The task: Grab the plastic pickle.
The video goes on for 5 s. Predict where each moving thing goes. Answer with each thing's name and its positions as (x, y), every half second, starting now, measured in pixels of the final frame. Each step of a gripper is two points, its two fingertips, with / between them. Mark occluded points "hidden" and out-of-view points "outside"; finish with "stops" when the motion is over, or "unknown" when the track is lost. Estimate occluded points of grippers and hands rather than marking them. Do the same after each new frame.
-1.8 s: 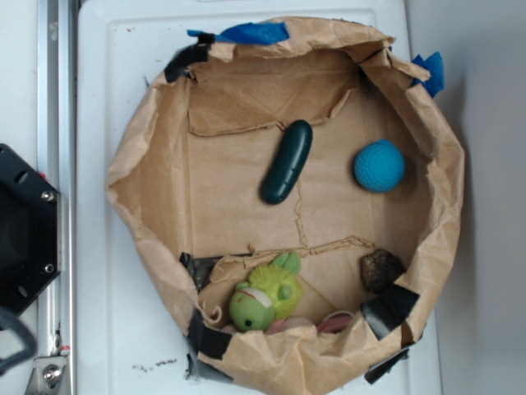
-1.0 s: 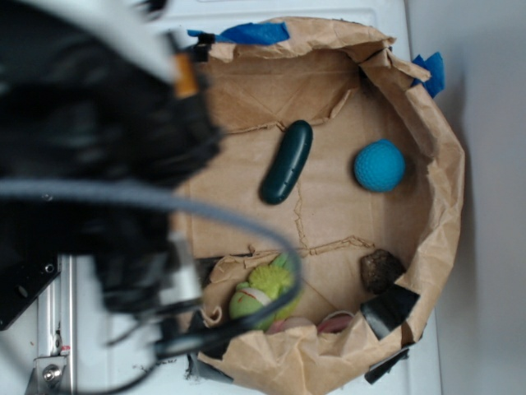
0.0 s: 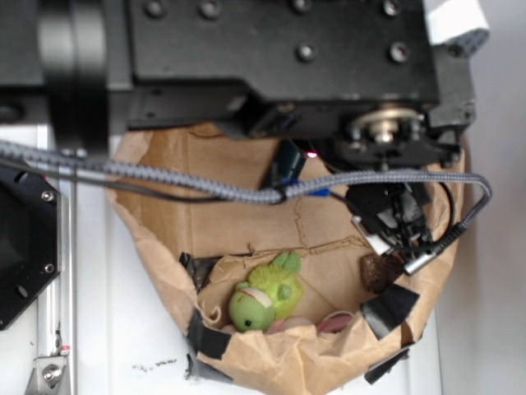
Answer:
dark green plastic pickle: (287, 162) (285, 165) (290, 159) (236, 246) (223, 276) (228, 276) stops
blue dimpled ball: hidden hidden (379, 166) (374, 169) (370, 159) (368, 156) (369, 177) stops
black robot gripper: (322, 165)/(390, 132) (302, 170)/(366, 139) (310, 164)/(370, 132) (312, 165)/(371, 132) (288, 169)/(350, 137) (261, 165)/(327, 136) (246, 145)/(312, 117) (234, 139)/(300, 113) (220, 146)/(287, 123) (197, 152)/(265, 135) (176, 153)/(246, 138)

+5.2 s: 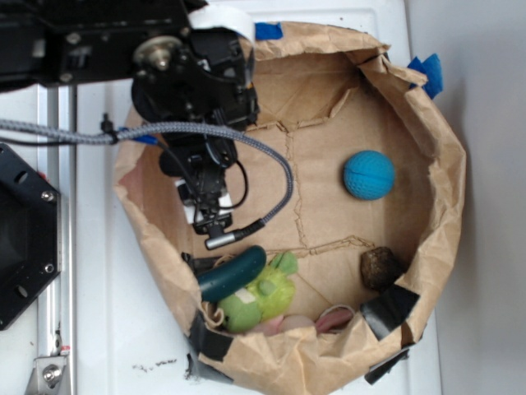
black robot gripper: (170, 151)/(240, 135) (212, 159)/(280, 137) (237, 173)/(306, 149) (184, 190)/(254, 174) (152, 184)/(224, 174) (152, 190)/(223, 178) (164, 221)/(234, 202) (199, 232)/(266, 211) (212, 245)/(274, 227) (215, 250)/(272, 240) (221, 252)/(268, 253)

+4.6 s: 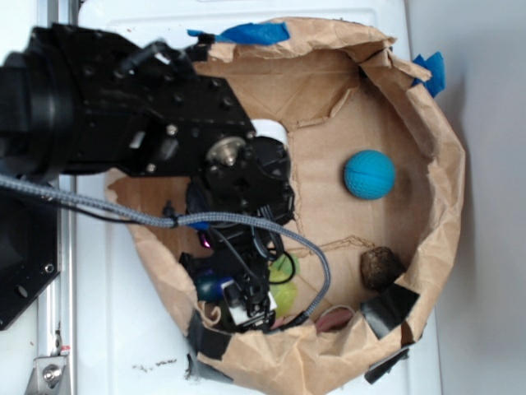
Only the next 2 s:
dark green plastic pickle: (228, 276) (230, 274) (232, 272) (231, 268) (229, 265)
black robot gripper: (216, 251)/(271, 243) (222, 253)/(267, 256) (228, 254)/(263, 269) (232, 250)/(259, 274) (233, 244)/(256, 274)

